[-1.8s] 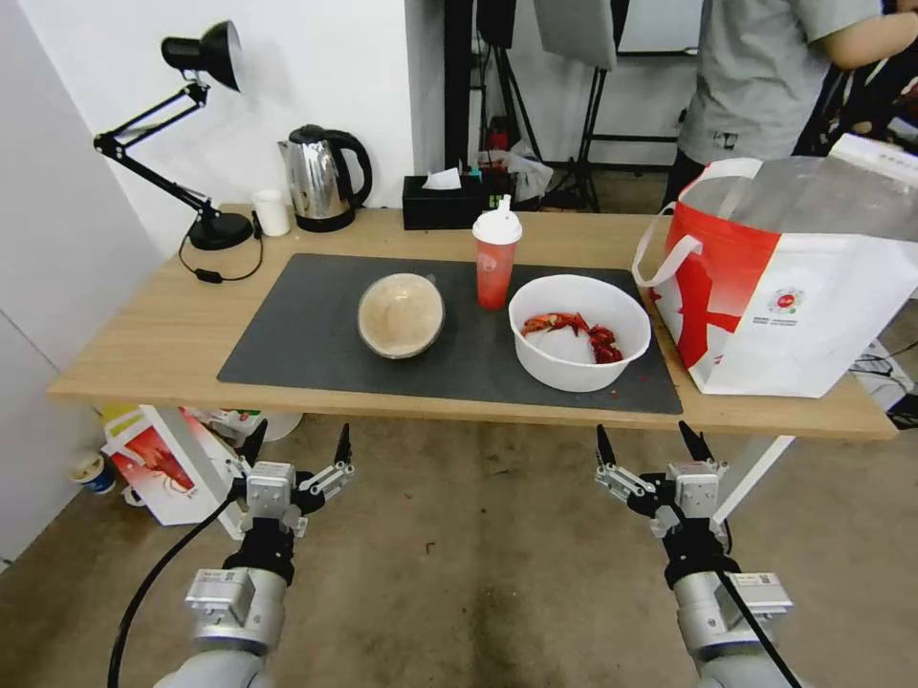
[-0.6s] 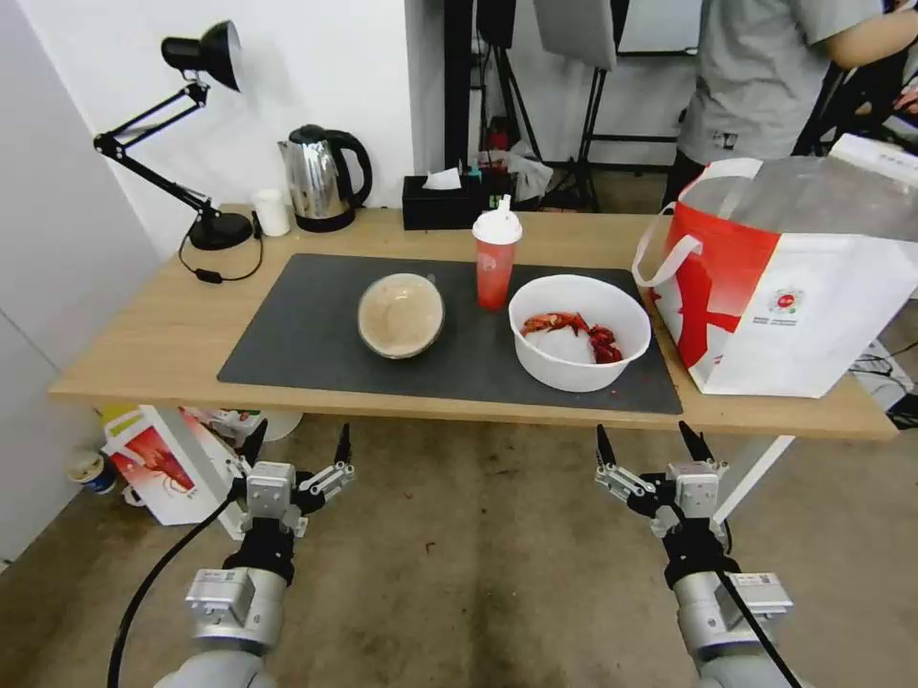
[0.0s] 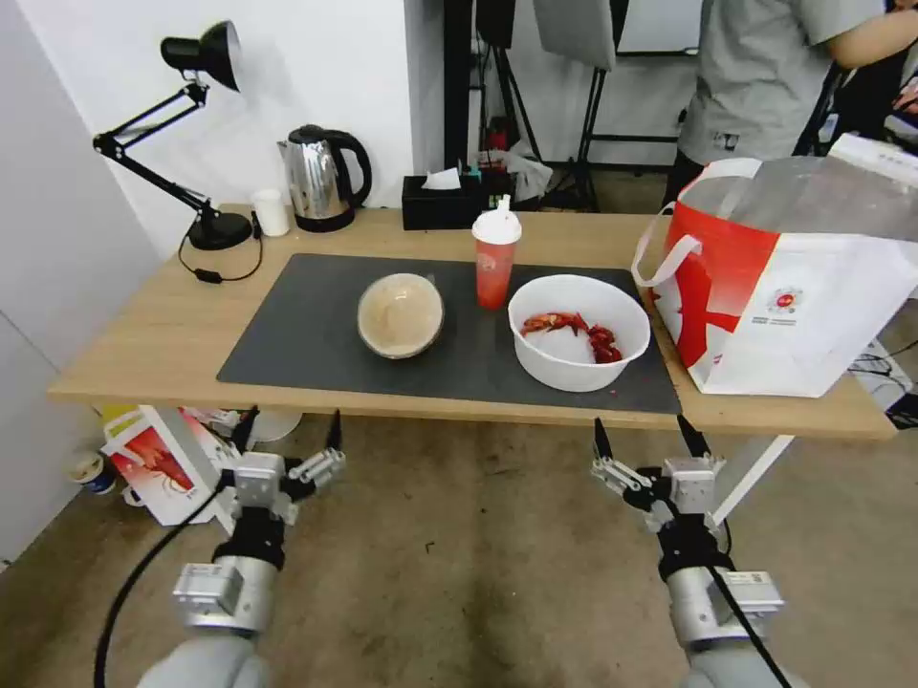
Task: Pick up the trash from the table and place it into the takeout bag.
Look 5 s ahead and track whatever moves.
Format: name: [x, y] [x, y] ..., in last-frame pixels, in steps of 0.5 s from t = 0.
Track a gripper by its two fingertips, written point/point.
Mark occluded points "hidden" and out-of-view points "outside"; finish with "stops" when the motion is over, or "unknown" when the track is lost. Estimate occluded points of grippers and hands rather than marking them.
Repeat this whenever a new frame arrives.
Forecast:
robot's left gripper: [257, 406]/[335, 410] [179, 346]/[269, 352] [107, 318]/[219, 330] [132, 315]/[241, 331] [153, 306]/[259, 329] [149, 302]/[258, 328] [158, 303]/[267, 331] [173, 302]/[280, 331] [157, 303]/[267, 331] stops
robot's right gripper: [676, 414]/[596, 417] [654, 359]/[566, 361] [635, 344]/[543, 354] [639, 346]/[547, 357] [647, 347]/[559, 359] [653, 334]/[570, 359] [626, 323]/[556, 367] [616, 294]/[556, 345] [584, 309]/[535, 362] [580, 304]/[536, 357] [568, 337]/[532, 388]

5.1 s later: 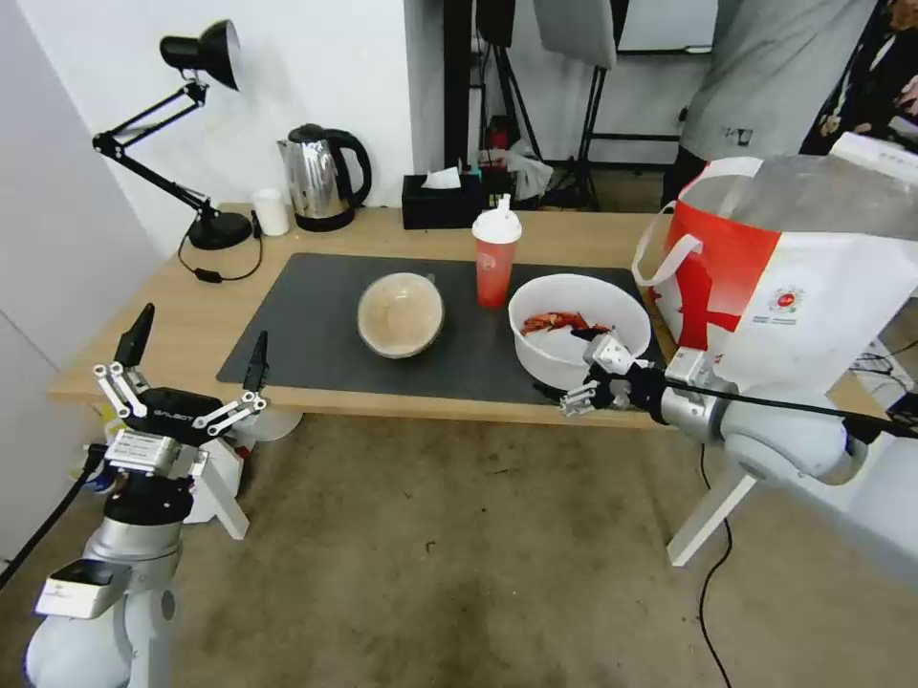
white plastic bowl with crayfish shells: [579, 331] [579, 331] [579, 331] [579, 331] [580, 330] [592, 322] [602, 326] [609, 324] [608, 311] [569, 305] [547, 290]
robot's left gripper: [155, 308]/[262, 334] [140, 307]/[251, 332] [139, 304]/[252, 331] [132, 305]/[248, 332] [126, 304]/[243, 331] [122, 306]/[238, 332] [118, 307]/[235, 333] [120, 303]/[237, 330] [125, 303]/[242, 331] [139, 307]/[250, 334] [138, 308]/[250, 334]
robot's right gripper: [570, 335]/[534, 386] [582, 321]/[545, 370] [584, 334]/[549, 384] [589, 336]/[555, 385] [577, 344]/[551, 381] [566, 355]/[550, 378] [561, 367]/[556, 375] [562, 352]/[562, 353] [566, 339]/[566, 339] [531, 343]/[530, 343] [501, 328]/[500, 328]

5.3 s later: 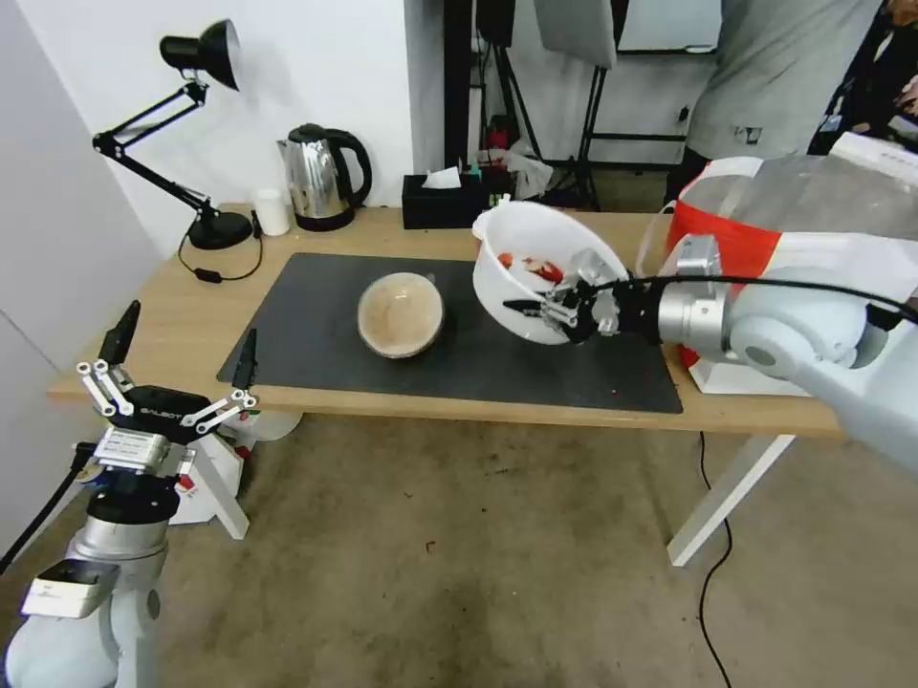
white plastic bowl with crayfish shells: [549, 272] [574, 216] [617, 164] [666, 128] [714, 118] [762, 126] [788, 136] [793, 143] hidden hidden hidden
robot's left gripper: [139, 305]/[251, 333] [149, 307]/[256, 334] [168, 310]/[270, 338] [169, 314]/[270, 341] [170, 314]/[270, 341] [175, 316]/[275, 343] [170, 316]/[270, 343] [165, 315]/[266, 342] [164, 312]/[266, 339] [166, 311]/[268, 338] [159, 313]/[261, 339]
robot's right gripper: [503, 312]/[503, 312] [531, 246]/[531, 246] [575, 194]/[575, 194] [623, 153]/[623, 153] [668, 143]/[668, 143] [715, 149]/[714, 149] [741, 156]/[741, 156] [748, 152]/[729, 167] [766, 145]/[715, 187] [730, 115]/[666, 165] [672, 115]/[607, 167]

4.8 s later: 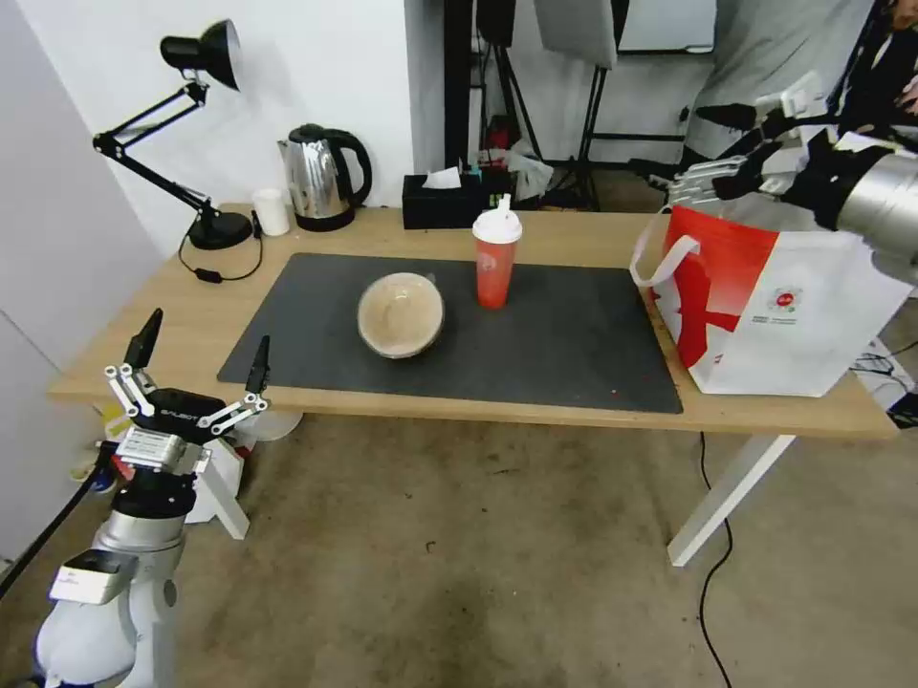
robot's left gripper: [163, 313]/[265, 339] [157, 313]/[259, 338] [144, 314]/[246, 336] [137, 316]/[240, 336] [136, 317]/[238, 336] [123, 322]/[226, 338] [126, 321]/[229, 338] [126, 323]/[228, 340] [127, 325]/[229, 342] [137, 336]/[235, 351] [136, 344]/[234, 360]
robot's right gripper: [695, 113]/[630, 163] [641, 121]/[571, 173] [608, 191]/[535, 235] [607, 262]/[531, 296] [613, 313]/[527, 340] [625, 368]/[530, 378] [659, 396]/[556, 393] [660, 403]/[557, 399] [659, 401]/[555, 399] [655, 393]/[551, 393] [635, 342]/[543, 351]

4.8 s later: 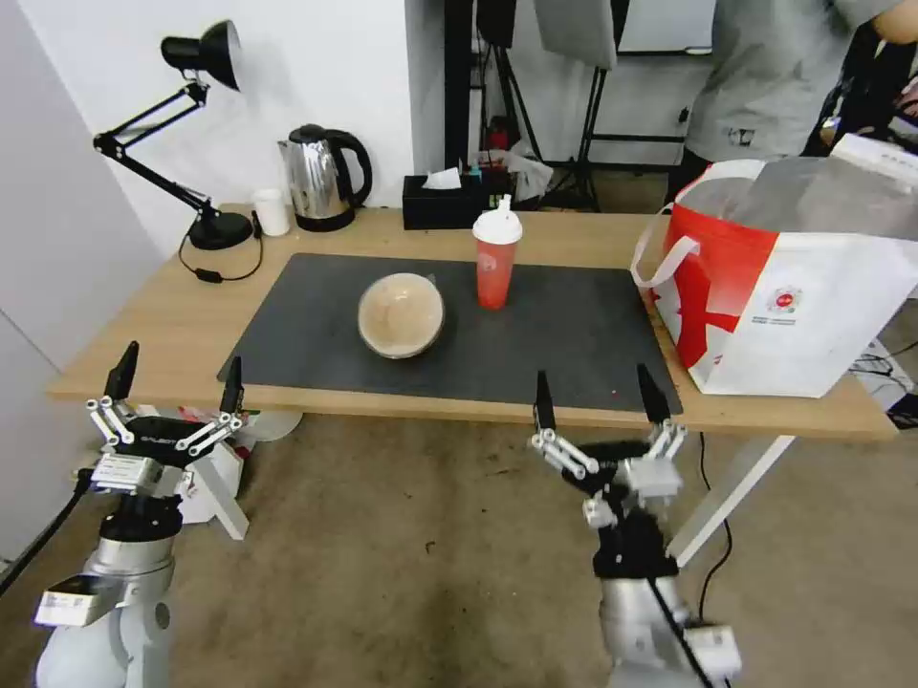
robot's left gripper: [141, 345]/[238, 360] [132, 344]/[232, 359] [126, 344]/[226, 359] [122, 347]/[222, 361] [130, 347]/[228, 362] [129, 348]/[227, 363] stops
robot's right gripper: [639, 379]/[541, 385] [630, 296]/[545, 311] [580, 274]/[509, 292] [549, 278]/[485, 296] [539, 267]/[479, 285] [535, 258]/[478, 275] [538, 266]/[483, 280] [533, 261]/[480, 274] [526, 251]/[474, 263] [520, 255]/[469, 265] [520, 250]/[476, 258]

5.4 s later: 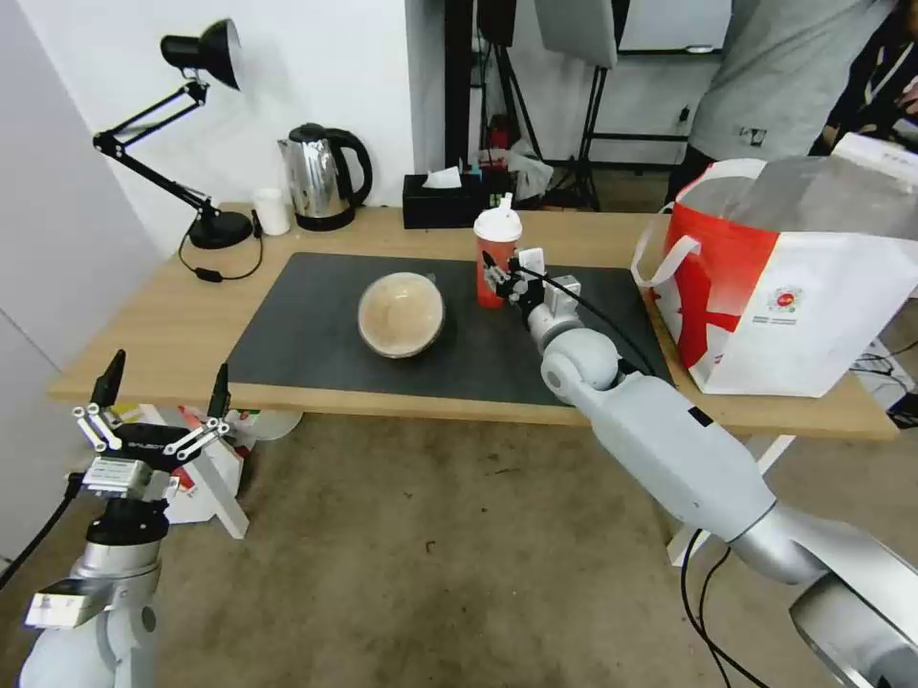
red cup with white lid: [496, 255] [501, 253] [522, 253] [558, 291] [574, 307] [614, 217] [678, 136] [764, 84] [827, 70] [823, 103] [812, 130]
robot's left gripper: [125, 353]/[223, 367] [126, 351]/[224, 365] [126, 348]/[224, 362] [132, 345]/[228, 359] [143, 341]/[238, 356] [149, 344]/[242, 359] [152, 344]/[245, 359] [166, 346]/[256, 362] stops
robot's right gripper: [509, 249]/[484, 254] [501, 250]/[494, 251] [530, 243]/[527, 243] [568, 285]/[566, 286] [577, 318]/[575, 318] [621, 219]/[618, 220] [675, 134]/[672, 135] [778, 80]/[774, 81] [854, 64]/[851, 64] [844, 84]/[839, 85] [861, 97]/[797, 109]

